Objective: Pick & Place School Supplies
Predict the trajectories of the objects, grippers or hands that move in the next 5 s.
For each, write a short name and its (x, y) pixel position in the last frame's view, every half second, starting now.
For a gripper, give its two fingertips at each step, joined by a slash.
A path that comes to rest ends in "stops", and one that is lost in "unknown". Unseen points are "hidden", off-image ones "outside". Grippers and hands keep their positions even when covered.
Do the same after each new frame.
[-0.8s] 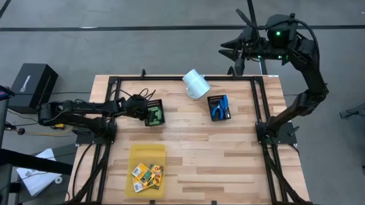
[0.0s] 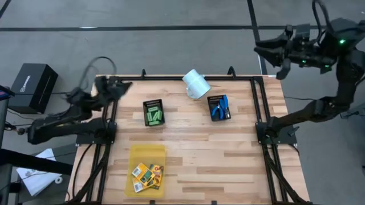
robot's left gripper: (134, 82)/(132, 84) (118, 90)/(114, 92) (91, 109)/(87, 114) (122, 109)/(119, 113) (140, 114)/(139, 117) (148, 115)/(148, 118) (148, 116)/(148, 118) (142, 113)/(141, 115) (109, 113)/(104, 116) (107, 116)/(102, 119) (106, 119)/(100, 122)
robot's right gripper: (253, 48)/(254, 43) (264, 70)/(264, 65) (299, 87)/(298, 81) (272, 105)/(271, 100) (243, 110)/(243, 107) (230, 116)/(230, 113) stops

